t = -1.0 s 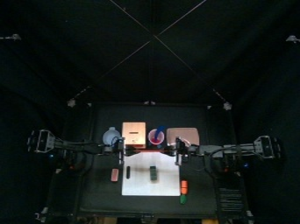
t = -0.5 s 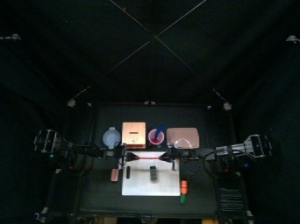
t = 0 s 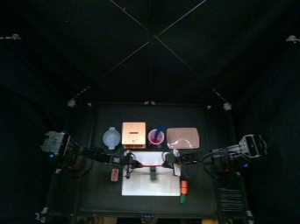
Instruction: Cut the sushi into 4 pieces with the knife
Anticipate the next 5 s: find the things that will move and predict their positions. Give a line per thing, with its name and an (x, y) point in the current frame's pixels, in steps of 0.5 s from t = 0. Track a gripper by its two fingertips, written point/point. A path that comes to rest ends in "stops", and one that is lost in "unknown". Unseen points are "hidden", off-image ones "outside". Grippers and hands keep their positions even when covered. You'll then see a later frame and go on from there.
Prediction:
red knife: (152, 166) (153, 167) (153, 169) (153, 168) (153, 163) (153, 168) (154, 171) (154, 172) (154, 172) (153, 172) (154, 167)
sushi roll piece: (153, 168) (153, 168) (153, 168) (153, 164) (153, 159) stops
sushi roll piece: (153, 172) (153, 172) (153, 172) (153, 172) (153, 172) (153, 172) (153, 172) (153, 172) (153, 171) (153, 170) (153, 166)
robot's left gripper: (141, 168)/(141, 169) (143, 170)/(143, 171) (143, 171)/(143, 172) (144, 170)/(144, 171) (146, 162)/(146, 164) (143, 172)/(143, 173) (144, 176)/(144, 177) (144, 175)/(144, 176) (144, 176)/(144, 177) (143, 175)/(143, 176) (145, 166)/(145, 167)

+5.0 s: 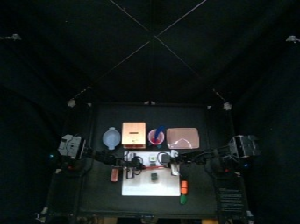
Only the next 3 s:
red knife: (154, 167) (154, 167) (154, 171) (155, 174) stops
robot's left gripper: (145, 166)/(145, 167) (144, 170)/(143, 171) (144, 177)/(143, 178) (144, 179)/(143, 180) (144, 181)/(144, 182) (145, 178)/(144, 179) (145, 172)/(145, 173)
robot's right gripper: (164, 164)/(164, 163) (165, 169)/(165, 168) (166, 172)/(165, 171) (165, 173)/(165, 172) (165, 174)/(165, 173) (165, 173)/(164, 173) (164, 169)/(164, 169)

